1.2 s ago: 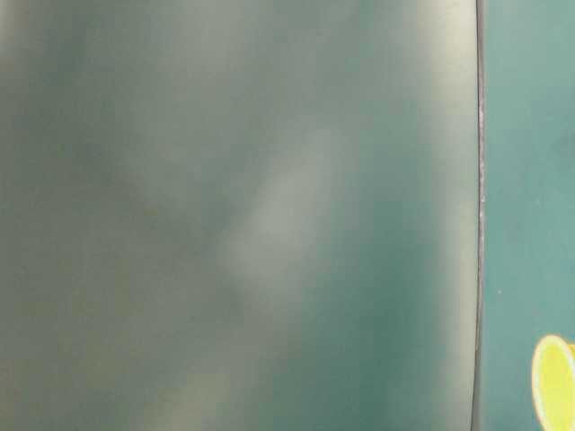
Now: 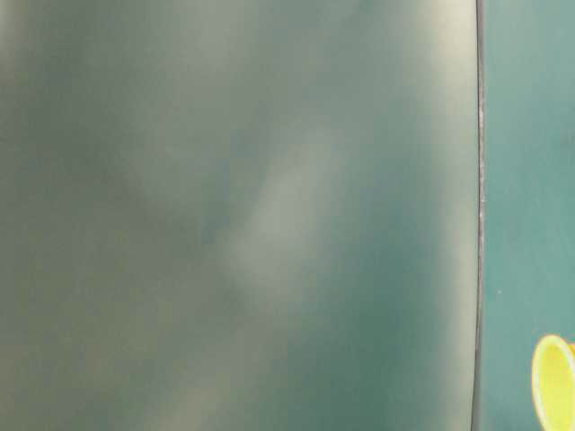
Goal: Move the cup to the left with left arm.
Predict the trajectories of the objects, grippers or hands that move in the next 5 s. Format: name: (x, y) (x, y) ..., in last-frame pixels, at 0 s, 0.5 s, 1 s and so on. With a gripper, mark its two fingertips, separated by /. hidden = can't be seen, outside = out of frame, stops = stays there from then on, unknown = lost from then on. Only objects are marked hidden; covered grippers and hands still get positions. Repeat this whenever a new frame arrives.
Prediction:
yellow cup: (559, 384) (559, 384) (559, 384) (558, 381) (559, 373) (556, 363) (544, 369) (541, 422) hidden hidden hidden
black robot gripper: outside outside (552, 426)/(573, 429) (556, 406)/(573, 422) (563, 380)/(573, 407) (562, 362)/(573, 392) (542, 361)/(573, 383) outside outside outside outside

